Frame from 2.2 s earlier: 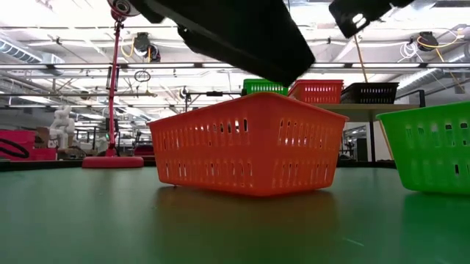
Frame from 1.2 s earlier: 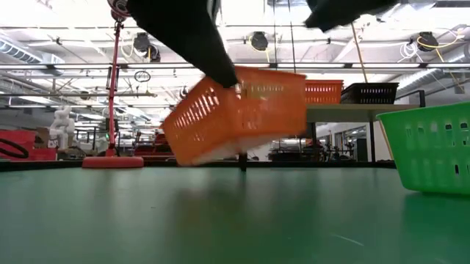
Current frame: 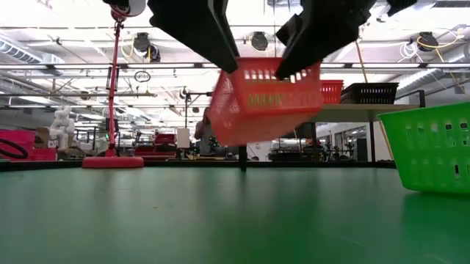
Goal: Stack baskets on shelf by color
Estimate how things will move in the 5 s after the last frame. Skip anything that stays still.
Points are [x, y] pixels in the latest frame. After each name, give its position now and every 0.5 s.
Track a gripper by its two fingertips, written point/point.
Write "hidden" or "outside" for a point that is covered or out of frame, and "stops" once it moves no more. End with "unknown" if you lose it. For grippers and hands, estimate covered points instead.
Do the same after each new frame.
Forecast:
orange plastic basket: [264, 100] [282, 72] [299, 43] [312, 26] [310, 50] [310, 68] [312, 78] [314, 84] [315, 89] stops
robot's left gripper: [239, 67]/[234, 69] [238, 64]/[235, 69] [270, 52]/[270, 51] [272, 56]/[272, 55] [272, 55]/[272, 55] [271, 55]/[272, 54] [271, 54]/[271, 53] [272, 54]/[272, 52] [297, 25]/[293, 21] outside outside
robot's right gripper: [280, 69]/[279, 70] [325, 28]/[325, 29] [330, 14]/[329, 14] [322, 12]/[322, 12] [317, 37]/[317, 37] [318, 56]/[318, 56] [318, 69]/[318, 69] [321, 71]/[319, 71] [330, 33]/[329, 36] [339, 6]/[337, 12] outside

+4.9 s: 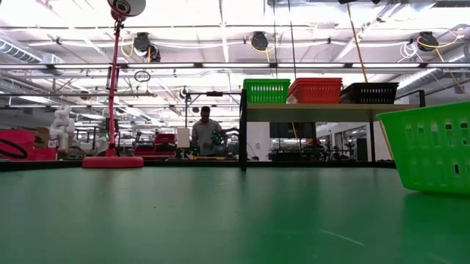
green plastic basket: [446, 148] [440, 142] [433, 136] [426, 131] [371, 97] [317, 64] [262, 31] [260, 46] [267, 78] [267, 86] [267, 89]
robot's left gripper: outside [408, 70]/[410, 80] [417, 124]/[416, 140] [395, 132]/[395, 133] [307, 66]/[306, 66] [273, 39]/[273, 39] [257, 33]/[258, 33] [254, 44]/[254, 44] [262, 77]/[262, 77] [260, 78]/[261, 78] [257, 58]/[260, 56]
robot's right gripper: outside/[340, 1] outside outside outside outside outside outside outside outside outside outside

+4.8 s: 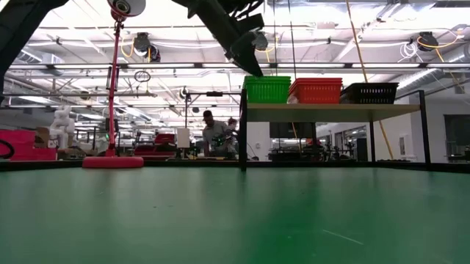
black plastic basket: hidden hidden hidden hidden hidden hidden hidden [381, 26] [347, 10] [351, 24] [356, 43]
robot's left gripper: [260, 75]/[262, 76] [249, 40]/[251, 36] [263, 37]/[264, 35] [251, 32]/[251, 29] [226, 34]/[226, 32] [228, 28]/[228, 25] [226, 30]/[226, 27] [214, 44]/[213, 42] [213, 45]/[212, 43] [217, 41]/[216, 39] [217, 41]/[216, 39]
robot's right gripper: outside outside outside outside outside outside outside outside outside [368, 20]/[368, 20] [369, 41]/[368, 41]

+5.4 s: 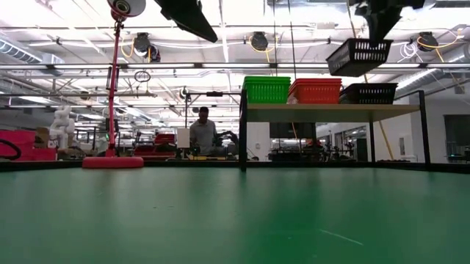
black plastic basket: [359, 57] [363, 72] [362, 72] [366, 82] [367, 88] [367, 92] stops
robot's left gripper: [217, 41]/[216, 39] [217, 41]/[216, 39] [217, 41]/[217, 39] [217, 40]/[217, 38] [218, 40]/[217, 38] [222, 29]/[221, 26] [215, 21]/[215, 17] [209, 36]/[209, 36] [196, 65]/[196, 65] [182, 85]/[182, 85] [161, 84]/[160, 84]
robot's right gripper: [372, 45]/[371, 45] [375, 61]/[374, 61] [374, 61]/[373, 61] [374, 69]/[374, 68] [373, 78]/[372, 78] [369, 55]/[366, 55] outside [328, 42]/[328, 42] [343, 70]/[343, 70] [358, 91]/[358, 91] [364, 94]/[364, 94]

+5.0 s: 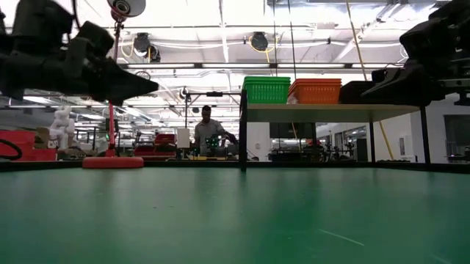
robot's left gripper: [158, 85]/[158, 85] [151, 77]/[151, 77] [141, 76]/[141, 76] [124, 65]/[124, 65] [113, 65]/[112, 65] [112, 62]/[112, 62] [114, 60]/[112, 59] stops
robot's right gripper: [364, 94]/[364, 94] [373, 90]/[373, 90] [377, 70]/[377, 70] [379, 70]/[379, 70] [379, 70]/[379, 70] [378, 62]/[378, 62] [377, 52]/[377, 52] stops

